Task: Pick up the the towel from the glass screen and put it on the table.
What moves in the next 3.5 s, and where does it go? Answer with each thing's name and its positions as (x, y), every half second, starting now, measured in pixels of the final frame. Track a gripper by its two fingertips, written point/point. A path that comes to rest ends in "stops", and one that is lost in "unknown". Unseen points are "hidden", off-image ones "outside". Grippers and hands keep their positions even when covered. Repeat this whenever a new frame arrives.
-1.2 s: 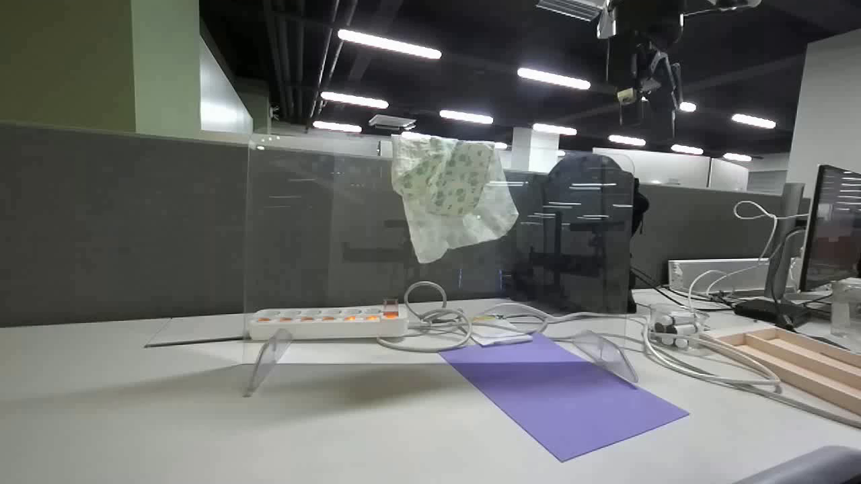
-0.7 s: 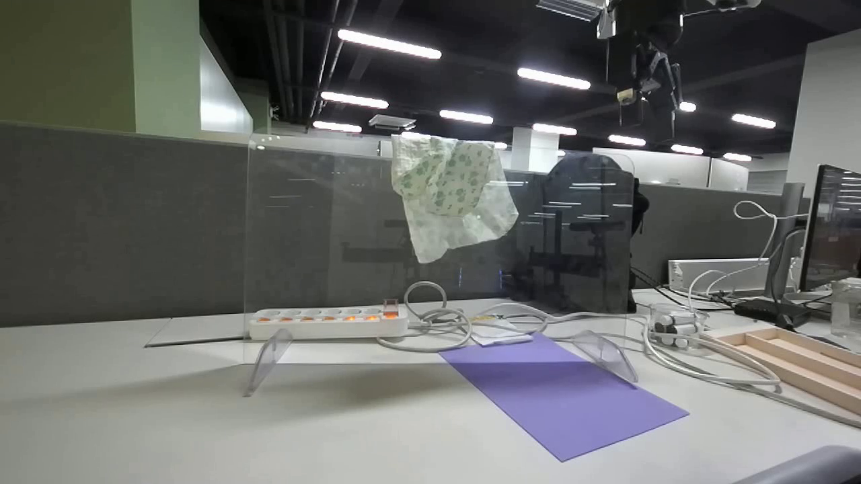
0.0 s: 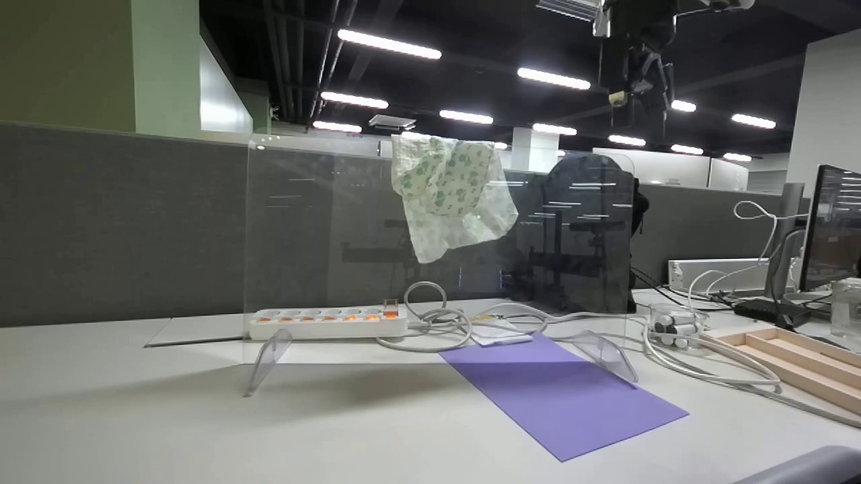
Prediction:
green patterned towel: (452, 195) (452, 195) (452, 195) (452, 195) (453, 195) (468, 201) (497, 254) (510, 346)
black robot gripper: (618, 118)/(659, 138) (521, 133)/(561, 141) (454, 158)/(495, 155) (433, 167)/(461, 166) (439, 170)/(450, 170) (470, 206)/(476, 205) (516, 269)/(522, 269) (519, 320)/(531, 317)

